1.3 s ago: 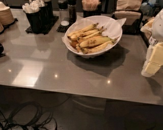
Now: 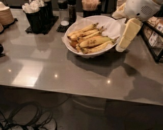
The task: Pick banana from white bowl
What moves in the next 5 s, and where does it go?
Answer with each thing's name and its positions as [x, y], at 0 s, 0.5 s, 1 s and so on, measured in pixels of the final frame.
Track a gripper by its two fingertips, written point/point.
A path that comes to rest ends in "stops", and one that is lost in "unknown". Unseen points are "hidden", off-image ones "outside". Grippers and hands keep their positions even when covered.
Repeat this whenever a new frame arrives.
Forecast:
robot gripper: [119, 50]/[113, 16] [115, 50]/[110, 17] [111, 49]/[107, 18] [106, 48]/[103, 18] [101, 45]/[99, 23] [98, 44]/[97, 28] [96, 48]/[94, 28] [94, 48]/[94, 32] [94, 49]/[93, 35] [94, 50]/[94, 36] [94, 49]/[94, 37]

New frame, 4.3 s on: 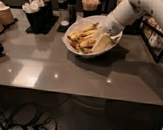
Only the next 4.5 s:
spotted yellow banana: [95, 42] [95, 42] [95, 42] [95, 42] [95, 43] [97, 39] [98, 36] [100, 31] [104, 32] [111, 39]
robot gripper: [94, 51]/[93, 36] [94, 50]/[94, 37] [94, 48]/[94, 37] [94, 48]/[94, 37] [94, 48]/[94, 38] [96, 43]/[96, 34] [97, 39]/[97, 31] [99, 34]/[99, 26] [103, 34]/[102, 26] [109, 40]/[108, 31]

